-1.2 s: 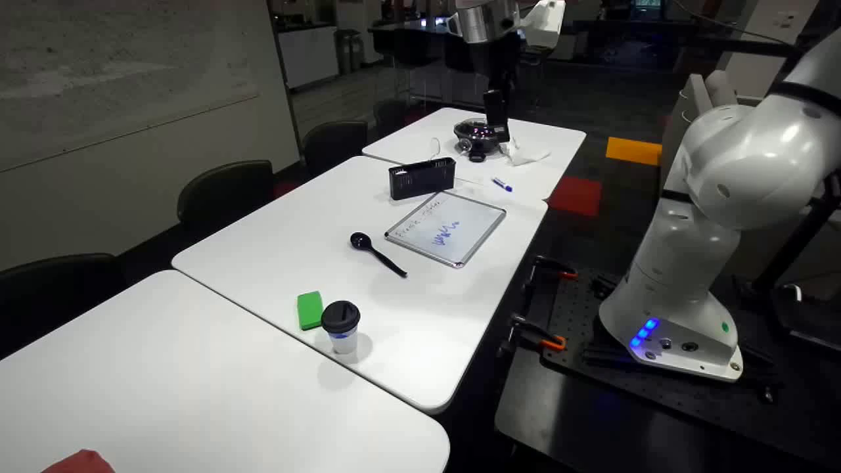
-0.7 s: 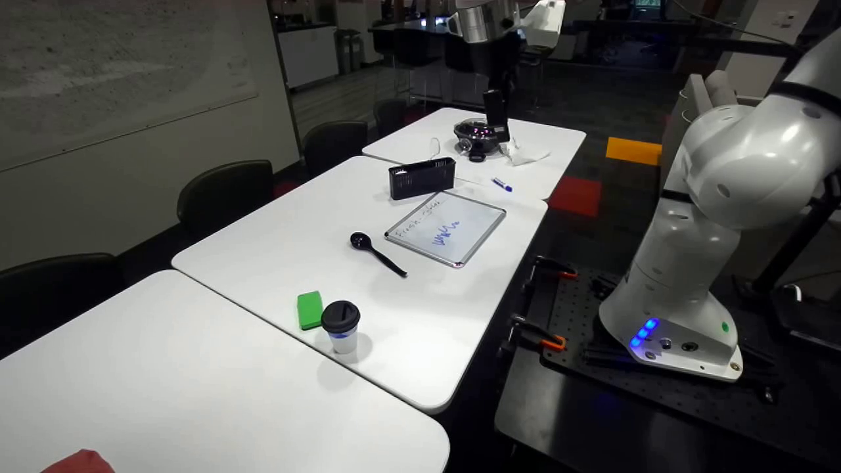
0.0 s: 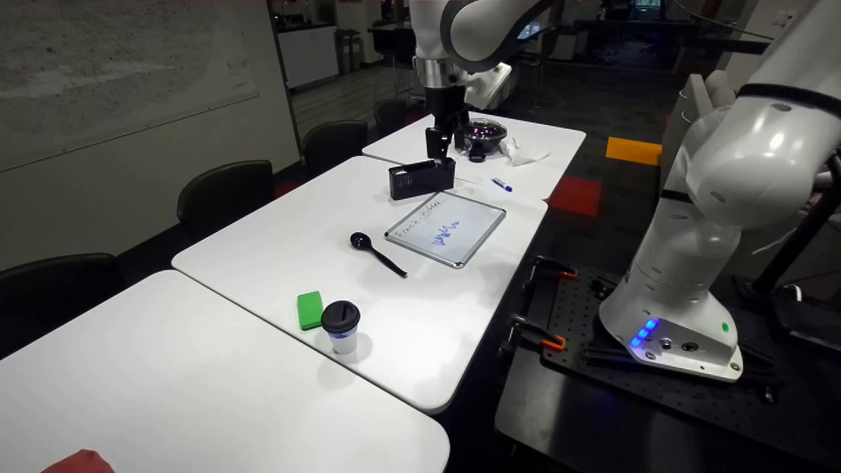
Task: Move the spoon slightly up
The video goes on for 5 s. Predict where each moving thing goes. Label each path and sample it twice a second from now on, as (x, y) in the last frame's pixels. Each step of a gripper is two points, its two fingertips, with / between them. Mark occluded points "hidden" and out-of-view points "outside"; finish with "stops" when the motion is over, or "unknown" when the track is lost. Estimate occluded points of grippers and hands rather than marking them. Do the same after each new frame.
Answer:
black plastic spoon: (377, 254) (377, 254) (377, 254) (377, 254) (377, 254) (377, 254) (377, 254) (370, 250) (356, 241) (340, 231) (327, 226)
gripper: (458, 148)/(443, 170) (418, 189)/(399, 208) (410, 194)/(391, 213) (399, 210)/(376, 223) (397, 229)/(373, 241) (391, 238)/(367, 250) (383, 247)/(370, 254) (373, 248)/(370, 250) (361, 229)/(357, 230) (340, 219)/(335, 218) (334, 223)/(330, 222)

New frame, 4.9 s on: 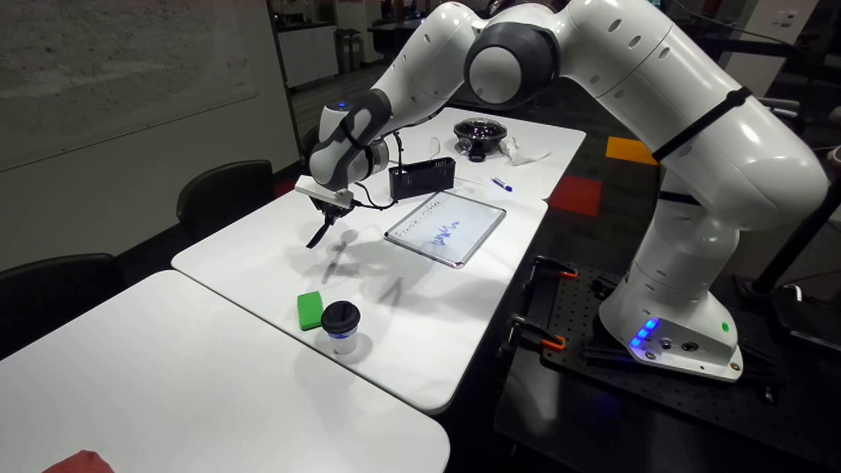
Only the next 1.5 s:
black plastic spoon: (327, 223) (325, 242) (323, 251) (320, 254)
gripper: (333, 222)/(328, 221) (335, 240)/(331, 239) (329, 247)/(323, 245) (324, 235)/(303, 226)

